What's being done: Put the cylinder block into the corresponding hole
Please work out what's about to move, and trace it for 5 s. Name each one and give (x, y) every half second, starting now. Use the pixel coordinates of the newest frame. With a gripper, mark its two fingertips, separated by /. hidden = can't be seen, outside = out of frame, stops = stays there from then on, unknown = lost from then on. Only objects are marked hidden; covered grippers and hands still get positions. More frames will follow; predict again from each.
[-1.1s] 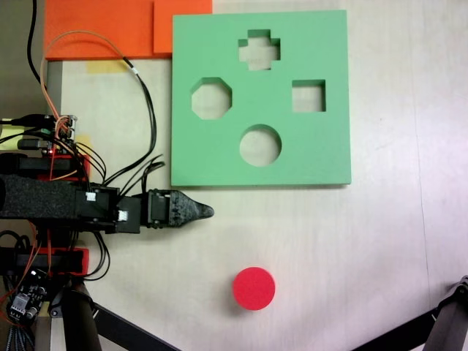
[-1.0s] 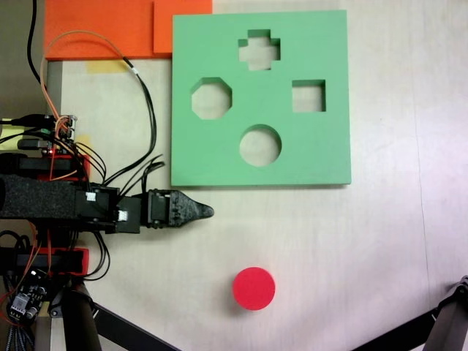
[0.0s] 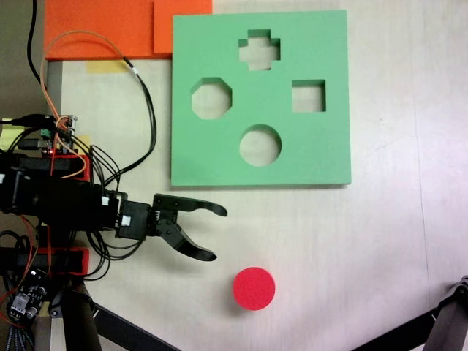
red cylinder block: (254, 288) (254, 288) (254, 288) (257, 293) (257, 268) (259, 174) (256, 143) (260, 143) stops
black robot gripper: (226, 214)/(216, 257) (238, 236)/(211, 288) (270, 262)/(239, 311) (278, 275)/(251, 321) (277, 249)/(255, 297) (266, 149)/(270, 202) (259, 118)/(273, 169) (263, 118)/(277, 167) (255, 121)/(268, 177) (239, 165)/(246, 198) (222, 210)/(224, 220)

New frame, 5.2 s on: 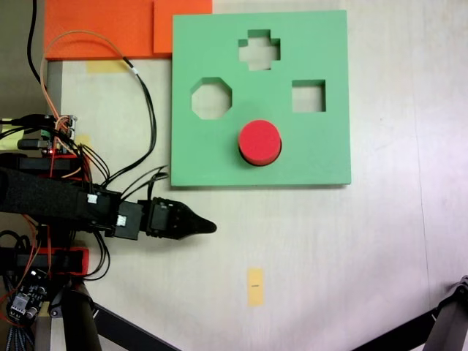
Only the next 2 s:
black robot gripper: (216, 228)/(216, 228) (214, 227)/(214, 227) (214, 215)/(214, 215) (214, 208)/(214, 208) (214, 210)/(214, 210)

